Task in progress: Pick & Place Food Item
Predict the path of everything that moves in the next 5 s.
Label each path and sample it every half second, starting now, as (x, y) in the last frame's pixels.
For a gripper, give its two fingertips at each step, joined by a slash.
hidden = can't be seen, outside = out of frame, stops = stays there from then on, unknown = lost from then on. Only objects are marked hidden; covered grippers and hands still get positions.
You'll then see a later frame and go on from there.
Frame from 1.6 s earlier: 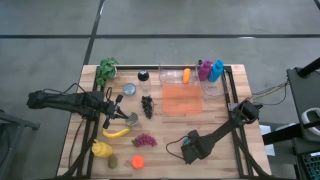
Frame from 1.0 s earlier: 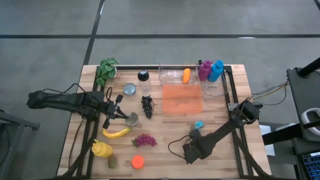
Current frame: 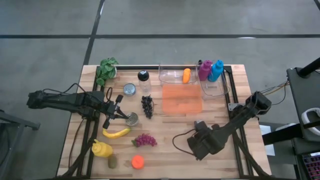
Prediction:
small blue can: (199, 125) (198, 123) (197, 121) (197, 119) stops
robot's right gripper: (198, 135)/(201, 133) (200, 129)/(203, 127) (199, 127)/(204, 125) (197, 125)/(205, 121) (195, 124)/(204, 121) (195, 119)/(203, 118) (195, 118)/(203, 117) (196, 118)/(201, 117) stops

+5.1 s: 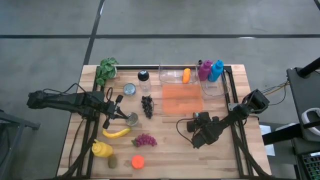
robot's right gripper: (196, 119)/(200, 118) (196, 119)/(200, 119) (196, 120)/(200, 119) (190, 123)/(193, 122) (183, 121)/(187, 119) (188, 99)/(192, 98) (192, 95)/(196, 95) (191, 97)/(195, 96) (190, 99)/(194, 99) stops

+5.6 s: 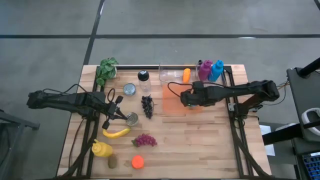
robot's left gripper: (127, 119)/(127, 120) (128, 119)/(127, 119) (128, 119)/(128, 119) (134, 112)/(134, 113) (141, 113)/(141, 114) (145, 113)/(145, 115) (143, 104)/(144, 108) stops
robot's right gripper: (188, 93)/(196, 92) (183, 105)/(189, 100) (184, 118)/(188, 112) stops

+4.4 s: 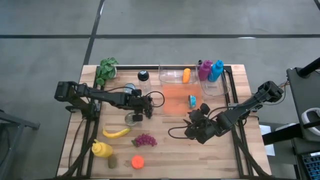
black grape bunch: (147, 107) (147, 107) (148, 107) (149, 107) (157, 107) (162, 96) (167, 73) (169, 72) (170, 72) (170, 73) (170, 76)
robot's left gripper: (143, 103)/(143, 107) (144, 103)/(145, 108) (144, 106)/(144, 106) (147, 105)/(147, 106) (155, 105)/(155, 105) (159, 93)/(159, 93) (164, 71)/(164, 71) (168, 64)/(168, 64) (168, 65)/(168, 65) (168, 66)/(168, 66) (167, 70)/(167, 71)

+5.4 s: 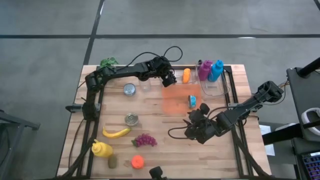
robot's left gripper: (167, 71)/(167, 71) (167, 70)/(168, 72) (166, 64)/(168, 68) (154, 66)/(156, 70) (141, 78)/(142, 83) (142, 79)/(143, 84) (141, 72)/(143, 75) stops

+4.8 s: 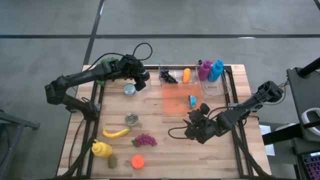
robot's left gripper: (144, 72)/(146, 76) (143, 71)/(145, 75) (142, 68)/(146, 75) (142, 69)/(145, 76) (143, 71)/(145, 76) (143, 73)/(144, 75) (144, 73)/(144, 74) (143, 72)/(143, 73) (144, 70)/(146, 74) (147, 70)/(150, 76) (149, 71)/(152, 77)

